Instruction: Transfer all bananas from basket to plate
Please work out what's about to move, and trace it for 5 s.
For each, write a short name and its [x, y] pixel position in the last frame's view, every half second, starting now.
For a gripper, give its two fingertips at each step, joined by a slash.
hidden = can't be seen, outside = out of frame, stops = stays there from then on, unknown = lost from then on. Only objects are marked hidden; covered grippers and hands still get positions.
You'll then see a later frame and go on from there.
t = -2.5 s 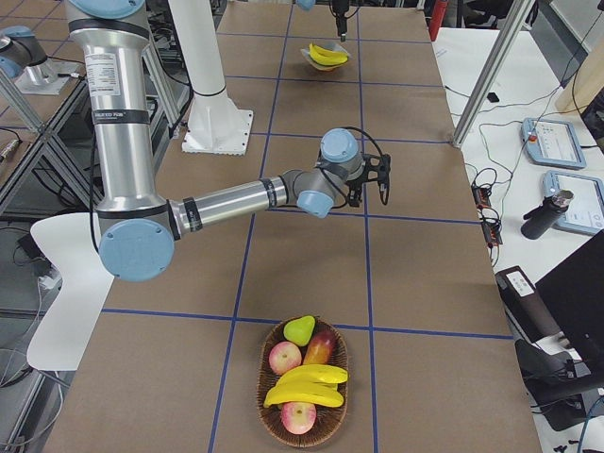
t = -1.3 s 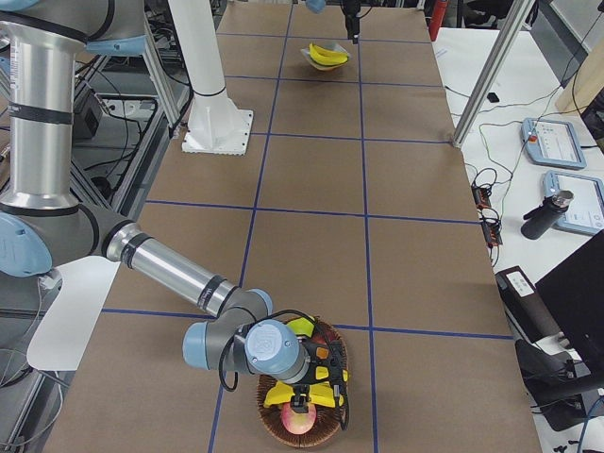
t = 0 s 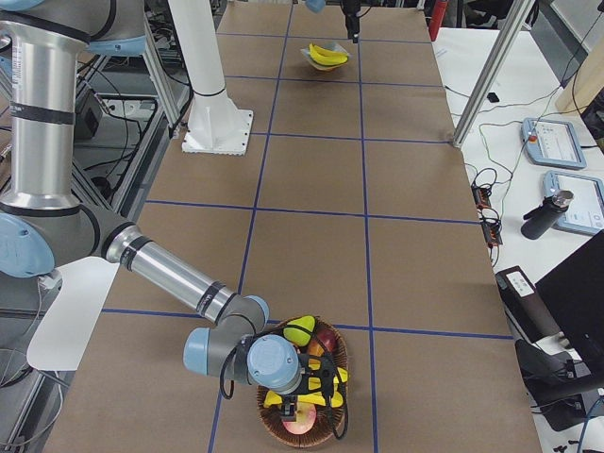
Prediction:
slightly curved yellow banana: [304, 394] [304, 394] [306, 391] [309, 387] [312, 382] [326, 354] [340, 315] [357, 255] [374, 195] [383, 145] [373, 125]
robot's left gripper: [349, 39]/[354, 43] [349, 39]/[354, 43] [349, 39]/[354, 43] [350, 39]/[354, 43] [350, 40]/[355, 43] [351, 41]/[356, 44] [350, 43]/[356, 47] [356, 46]/[361, 49] [367, 52]/[372, 55] [368, 67]/[374, 65] [365, 75]/[370, 71]
robot's right gripper: [294, 366]/[294, 405] [291, 369]/[292, 406] [291, 374]/[292, 402] [294, 374]/[295, 391] [298, 365]/[300, 383] [308, 351]/[310, 368] [327, 309]/[328, 326] [363, 244]/[362, 259] [378, 174]/[377, 187] [369, 133]/[367, 143] [358, 111]/[356, 121]

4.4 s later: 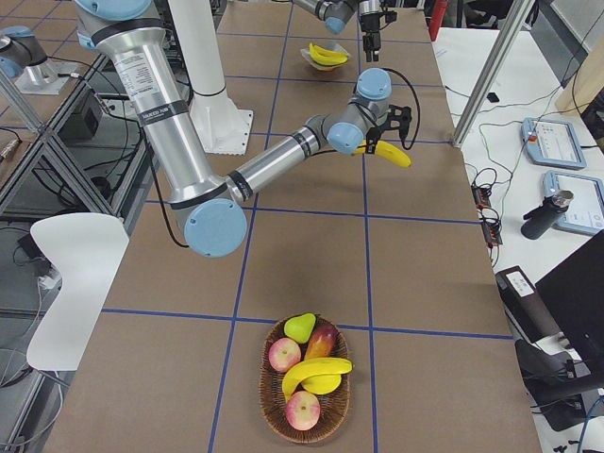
slightly curved yellow banana: [386, 151] [375, 130] [368, 112] [365, 100] [364, 95] [363, 90] [362, 87] [361, 86] [360, 85] [358, 79] [358, 62]
robot's left gripper: [368, 63]/[374, 62] [367, 73]/[372, 70] [359, 77]/[365, 71] [354, 81]/[362, 72] [353, 86]/[361, 76] [352, 89]/[360, 79] [350, 92]/[358, 83] [351, 93]/[357, 87] [352, 93]/[356, 88] [351, 83]/[355, 79] [358, 64]/[359, 62]
robot's right gripper: [373, 141]/[371, 152] [360, 117]/[358, 127] [351, 97]/[350, 108] [347, 87]/[347, 99] [346, 84]/[346, 95] [343, 81]/[344, 92] [343, 79]/[344, 91] [342, 79]/[344, 90] [337, 75]/[341, 97] [341, 89]/[344, 116] [349, 119]/[350, 145]

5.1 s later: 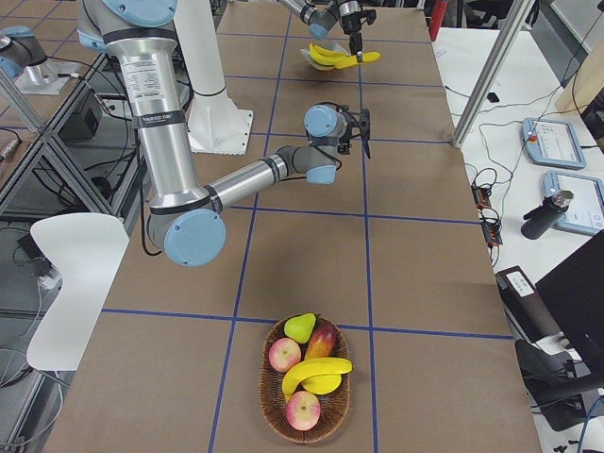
slightly curved yellow banana: [358, 59] [359, 41] [354, 37] [347, 34] [342, 36] [338, 39] [336, 44] [333, 51] stops
robot's left gripper: [358, 62]/[359, 60] [359, 44]/[359, 45] [355, 33]/[356, 37] [346, 33]/[346, 39] [340, 38]/[340, 44] [337, 40]/[336, 45] [334, 40]/[334, 48] [334, 36]/[333, 49] [338, 41]/[338, 51] [343, 46]/[344, 54] [344, 47]/[345, 55]
robot's right gripper: [350, 123]/[350, 149] [360, 148]/[359, 175] [369, 174]/[369, 200] [374, 181]/[375, 207] [375, 180]/[376, 207] [375, 179]/[376, 205] [375, 178]/[376, 204] [375, 177]/[376, 203] [380, 183]/[380, 211] [376, 227]/[377, 257] [345, 297]/[347, 330]

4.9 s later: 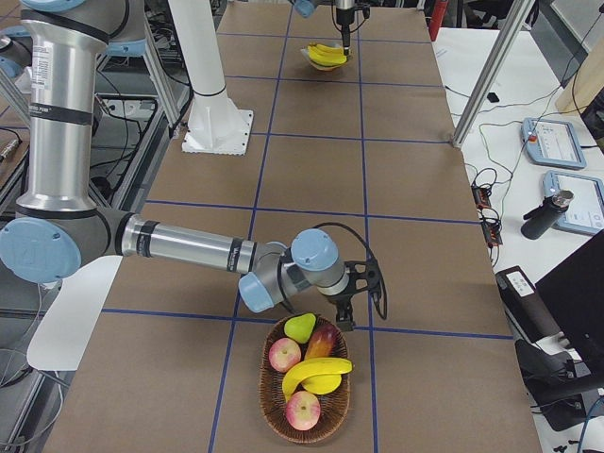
strongly curved yellow banana: [313, 370] [313, 370] [313, 370] [313, 370] [313, 370] [313, 370] [313, 368] [311, 365] [310, 363] [320, 348] [345, 306]
robot's right gripper: [351, 288]/[353, 321] [321, 328]/[322, 362] [311, 345]/[312, 379] [310, 351]/[310, 383] [310, 352]/[310, 383] [310, 349]/[310, 380] [308, 350]/[309, 379] [305, 360]/[306, 375] [306, 352]/[307, 366] [314, 342]/[316, 357] [343, 305]/[346, 319]

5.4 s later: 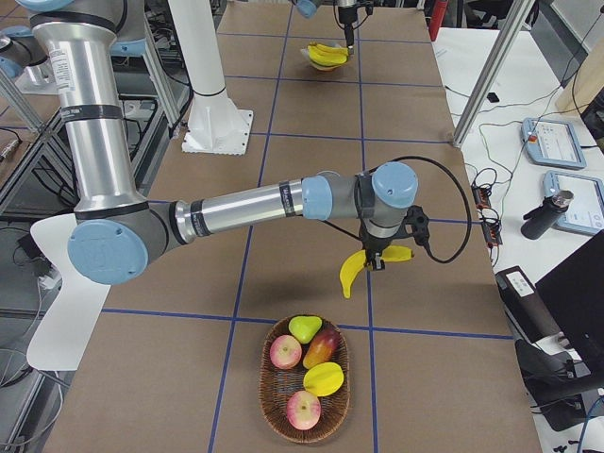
strongly curved yellow banana: [369, 260] [366, 202] [351, 163] [337, 131] [334, 120] [330, 108] [326, 98] [326, 96] stops
robot's left gripper: [348, 48]/[349, 54] [357, 58]/[360, 60] [364, 63]/[366, 61] [364, 67]/[364, 62] [359, 72]/[359, 65] [349, 79]/[349, 71] [345, 83]/[345, 74] [342, 85]/[343, 76] [343, 86]/[344, 76] [341, 88]/[342, 78] [340, 89]/[341, 81]
robot's right gripper: [365, 254]/[367, 267] [363, 195]/[366, 206] [345, 148]/[347, 157] [336, 122]/[336, 131] [330, 108]/[330, 117] [325, 95]/[325, 104] [324, 90]/[325, 100] [324, 87]/[326, 96] [323, 85]/[325, 94] stops

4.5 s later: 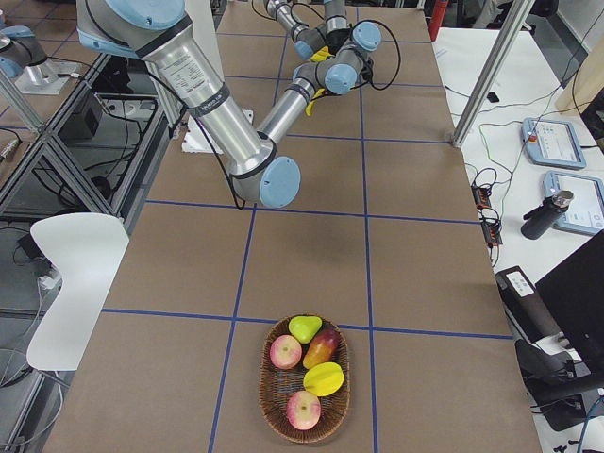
strongly curved yellow banana: [325, 93] [325, 92] [324, 92] [324, 91] [324, 91] hidden hidden [334, 49] [333, 48] [332, 46] [331, 43]
robot's left gripper: [341, 88]/[342, 78] [340, 89]/[341, 81] [340, 90]/[340, 83] [339, 92]/[339, 85] [338, 91]/[339, 87] [340, 90]/[340, 87] [342, 78]/[343, 75] [344, 57]/[345, 55] [346, 47]/[348, 46] [340, 45]/[342, 45] [339, 44]/[342, 44]
robot's right gripper: [322, 83]/[324, 93] [321, 83]/[323, 92] [321, 82]/[323, 92] [321, 82]/[323, 91] [320, 81]/[323, 94] [321, 80]/[326, 104] [331, 91]/[336, 116] [336, 102]/[340, 126] [338, 106]/[341, 130] stops

